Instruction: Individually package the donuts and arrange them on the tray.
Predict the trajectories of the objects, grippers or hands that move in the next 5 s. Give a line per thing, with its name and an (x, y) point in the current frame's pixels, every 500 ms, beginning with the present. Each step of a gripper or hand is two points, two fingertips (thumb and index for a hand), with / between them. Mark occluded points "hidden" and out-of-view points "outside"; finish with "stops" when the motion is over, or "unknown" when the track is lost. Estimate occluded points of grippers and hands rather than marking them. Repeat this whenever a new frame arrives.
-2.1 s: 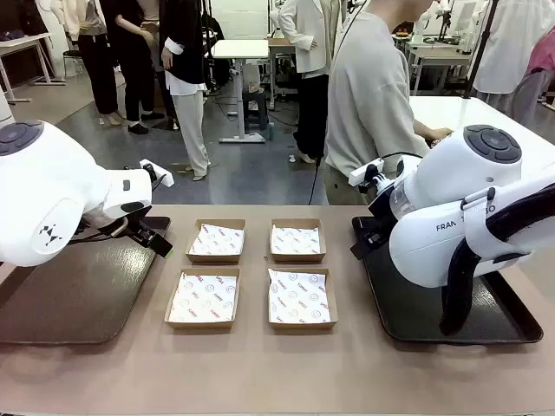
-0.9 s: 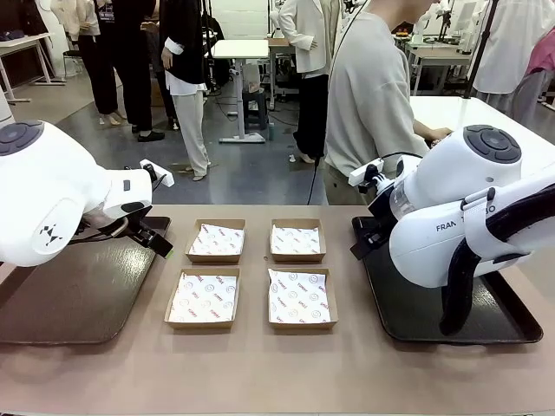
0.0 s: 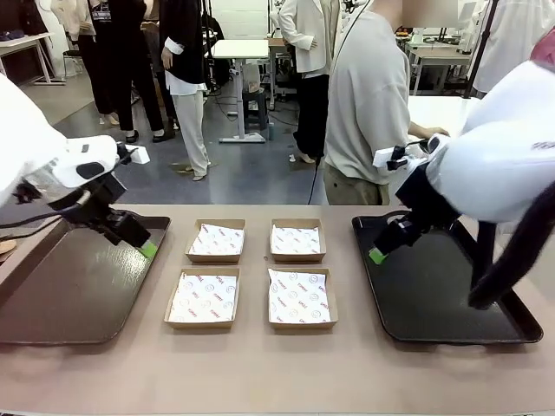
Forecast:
chocolate sprinkle donut: hidden hidden hidden (472, 156) (432, 148) (378, 150) (294, 153) (250, 156) (245, 169) (238, 178) (232, 187)
red glazed donut: hidden hidden (474, 148) (464, 143) (439, 138) (405, 146) (330, 153) (288, 159) (286, 172) (283, 180) (279, 188)
yellow glazed donut: hidden hidden (452, 158) (439, 151) (400, 140) (358, 138) (290, 137) (257, 140) (254, 152) (246, 159) (238, 166)
dark donut with white and pink sprinkles: hidden hidden (442, 145) (433, 140) (408, 131) (385, 134) (324, 138) (293, 143) (294, 155) (288, 161) (282, 166)
small black serving tray: hidden (462, 159) (463, 159) (453, 154) (421, 145) (385, 148) (310, 150) (272, 155) (269, 169) (263, 176) (258, 184)
hand on the left: outside outside (473, 166)/(479, 174) (462, 163)/(465, 173) (407, 153)/(404, 164) (341, 145)/(336, 154) (263, 140)/(256, 148) (223, 143)/(216, 150) (216, 155)/(210, 161) (206, 163)/(200, 171) (196, 172)/(189, 181)
hand on the right: (435, 139)/(449, 135) (431, 139)/(445, 136) (432, 140)/(446, 136) (426, 133)/(439, 132) (415, 124)/(428, 127) (415, 135)/(423, 136) (355, 145)/(364, 149) (324, 151)/(332, 158) (330, 164)/(336, 171) (325, 170)/(332, 176) (321, 176)/(329, 182)
robot's left gripper: (151, 254)/(122, 242) (146, 243)/(117, 234) (119, 166)/(114, 192) (93, 188)/(95, 226) (54, 191)/(53, 229) (28, 206)/(24, 244) (5, 207)/(2, 246) stops
robot's right gripper: (406, 243)/(376, 258) (407, 244)/(378, 256) (429, 244)/(423, 218) (450, 261)/(449, 223) (483, 266)/(481, 229) (505, 266)/(503, 228) (525, 269)/(522, 231) stops

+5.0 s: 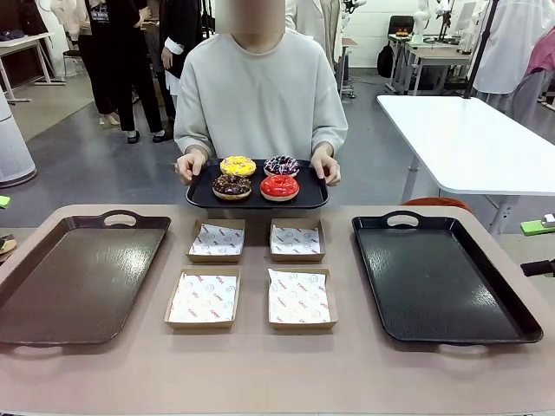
chocolate sprinkle donut: (232, 187) (240, 180) (247, 174) (249, 171) (249, 169) (250, 168) (251, 167) stops
red glazed donut: (279, 188) (286, 180) (293, 174) (294, 172) (294, 170) (295, 169) (296, 168) stops
yellow glazed donut: (238, 166) (245, 160) (251, 155) (252, 153) (252, 153) (253, 151) stops
dark donut with white and pink sprinkles: (282, 166) (288, 160) (293, 155) (294, 153) stops
small black serving tray: (258, 184) (265, 177) (272, 170) (273, 169) (274, 168) (274, 167) stops
hand on the left: (196, 172)/(189, 181) (204, 165)/(198, 174) (211, 160)/(205, 168) (213, 158)/(207, 166) (213, 157)/(207, 166) (214, 156)/(208, 164) (216, 156)/(209, 163) stops
hand on the right: (321, 176)/(329, 182) (327, 169)/(334, 175) (331, 163)/(338, 170) (331, 162)/(340, 168) (331, 161)/(340, 167) (332, 161)/(340, 167) (332, 160)/(339, 165) (332, 159)/(339, 164) stops
robot's left gripper: (7, 208)/(4, 247) (7, 208)/(4, 247) (7, 208)/(4, 247) (7, 208)/(4, 247) (33, 198)/(24, 235) (113, 213)/(76, 232) (169, 255)/(124, 256) (185, 284)/(143, 285) (196, 291)/(154, 290) stops

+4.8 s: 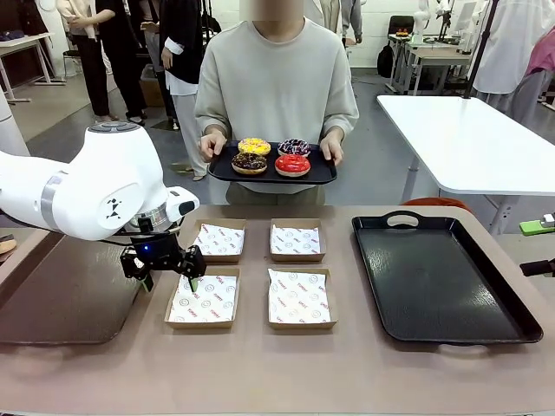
paper-lined cardboard box: (203, 298) (203, 298) (203, 298) (204, 299) (206, 299) (209, 281) (210, 235) (211, 206) (213, 201) stops
chocolate sprinkle donut: (249, 164) (250, 163) (250, 162) (251, 162) (251, 162) (251, 161) (253, 163) (254, 163) (253, 165) (251, 146) (235, 147)
hand on the left: (217, 153)/(210, 159) (217, 152)/(210, 159) (217, 152)/(211, 159) (218, 152)/(211, 159) (218, 151)/(211, 159) (218, 150)/(211, 158) (216, 144)/(208, 151) (243, 139)/(238, 146) (262, 151)/(267, 160) (262, 142)/(271, 149) (260, 140)/(257, 148)
robot's left gripper: (194, 290)/(152, 290) (193, 291)/(151, 290) (186, 297)/(173, 297) (189, 296)/(173, 295) (181, 295)/(181, 295) (185, 283)/(185, 283) (180, 225)/(179, 225) (182, 194)/(181, 194) stops

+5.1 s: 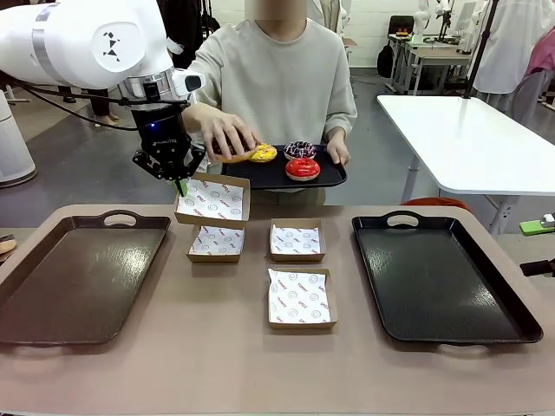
paper-lined cardboard box: (212, 201) (212, 201) (213, 202) (213, 204) (213, 204) (206, 199) (164, 187) (105, 215) (83, 250) (78, 259) (78, 258)
chocolate sprinkle donut: (232, 149) (219, 191) (218, 199) (220, 202) (220, 202) (214, 198) (176, 185) (122, 214) (99, 250) (94, 259) (93, 258)
red glazed donut: (303, 169) (304, 172) (306, 172) (301, 172) (287, 173) (280, 172) (283, 168) (289, 166) (292, 166) stops
yellow glazed donut: (261, 153) (262, 156) (263, 157) (260, 156) (247, 158) (241, 156) (243, 153) (250, 151) (253, 150) stops
dark donut with white and pink sprinkles: (300, 151) (302, 153) (303, 154) (300, 154) (287, 157) (282, 156) (284, 154) (290, 151) stops
small black serving tray: (282, 167) (284, 170) (286, 171) (282, 170) (268, 172) (261, 171) (263, 167) (269, 164) stops
hand on the left: (259, 141)/(254, 150) (249, 189)/(232, 201) (241, 190)/(223, 202) (220, 159)/(212, 170) (213, 168)/(203, 172) (207, 165)/(199, 170) (211, 158)/(201, 163) (218, 161)/(204, 164) (222, 160)/(207, 162) stops
hand on the right: (336, 161)/(343, 164) (338, 162)/(345, 165) (340, 164)/(347, 166) (337, 164)/(344, 167) (324, 167)/(332, 170) (318, 167)/(326, 170) (320, 163)/(327, 167) (326, 161)/(333, 165) stops
robot's left gripper: (183, 193)/(183, 193) (183, 194)/(183, 194) (183, 194)/(182, 194) (183, 194)/(182, 194) (183, 194)/(182, 194) (181, 193)/(181, 193) (134, 170)/(133, 171) (69, 209)/(68, 209) (52, 243)/(51, 244) stops
robot's right gripper: (523, 269)/(520, 230) (523, 269)/(520, 230) (523, 269)/(520, 230) (523, 269)/(520, 230) (523, 269)/(520, 230) (520, 267)/(516, 230) (490, 242)/(468, 212) (433, 243)/(393, 225) (388, 255)/(344, 245) (378, 257)/(335, 246) (378, 257)/(335, 246)

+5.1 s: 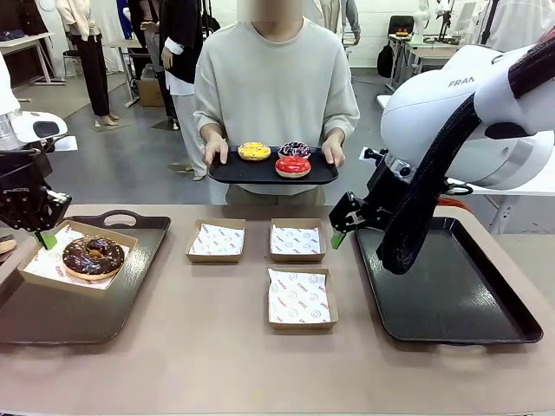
paper-lined cardboard box: (78, 258) (79, 264) (81, 271) (82, 284) (83, 295) (88, 298) (88, 300) (86, 302) stops
paper-lined cardboard box: (301, 298) (301, 298) (301, 298) (301, 298) (301, 298) (301, 298) (301, 298) (301, 298) (300, 299) (297, 297) (313, 270)
chocolate sprinkle donut: (93, 257) (94, 264) (95, 272) (96, 284) (97, 294) (102, 297) (102, 299) (100, 302) stops
robot's left gripper: (50, 247)/(49, 247) (51, 260)/(50, 260) (53, 265)/(52, 265) (52, 274)/(51, 274) (57, 288)/(56, 288) (63, 291)/(63, 291) (61, 292)/(61, 292) (78, 290)/(41, 289) (81, 291)/(38, 290) (81, 289)/(36, 288) (75, 250)/(39, 268)
robot's right gripper: (378, 257)/(335, 246) (367, 271)/(322, 268) (355, 300)/(312, 296) (351, 304)/(308, 301) (353, 303)/(310, 300) (354, 302)/(311, 299) (351, 303)/(315, 300) (335, 305)/(329, 305) (333, 306)/(330, 305) (329, 303)/(329, 303) (352, 271)/(351, 271)

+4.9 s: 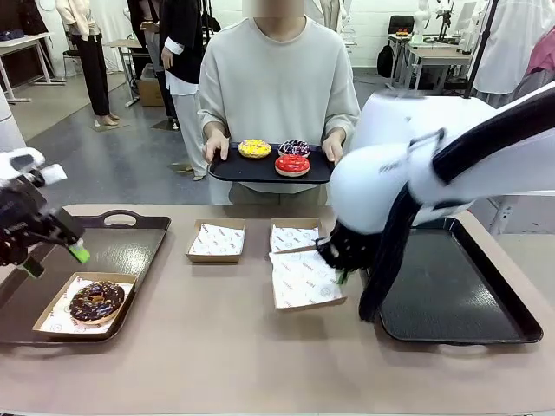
paper-lined cardboard box: (307, 279) (337, 236) (335, 200) (328, 192) (324, 188) stops
red glazed donut: (292, 166) (290, 167) (291, 167) (294, 165) (294, 165) (293, 167) (298, 169) (311, 168) (323, 182) (322, 188) (321, 188)
yellow glazed donut: (254, 148) (253, 149) (253, 149) (255, 147) (256, 147) (255, 150) (255, 152) (256, 156) (255, 159) (253, 159) (243, 160)
dark donut with white and pink sprinkles: (294, 149) (293, 150) (293, 150) (295, 148) (295, 148) (295, 149) (295, 151) (294, 153) (293, 157) (292, 157) (284, 158)
small black serving tray: (272, 163) (271, 164) (271, 164) (274, 162) (275, 162) (274, 164) (275, 167) (277, 170) (277, 174) (275, 174) (264, 174)
hand on the left: (223, 159)/(208, 161) (222, 159)/(207, 162) (222, 159)/(207, 162) (229, 142)/(213, 152) (254, 134)/(247, 144) (286, 164)/(303, 157) (292, 179)/(312, 169) (299, 180)/(320, 175) (306, 194)/(325, 195) (268, 155)/(283, 152) (201, 164)/(196, 177)
hand on the right: (330, 159)/(336, 164) (330, 161)/(336, 166) (330, 161)/(336, 166) (331, 160)/(338, 164) (332, 159)/(339, 164) (330, 160)/(337, 165) (330, 161)/(337, 166) (330, 161)/(337, 166) (330, 162)/(337, 167) (329, 164)/(336, 168) (320, 166)/(328, 170)
robot's left gripper: (83, 265)/(42, 277) (45, 226)/(24, 256) outside outside outside stops
robot's right gripper: (341, 282)/(340, 282) (373, 242)/(372, 242) (369, 204)/(369, 204) (358, 193)/(357, 193) stops

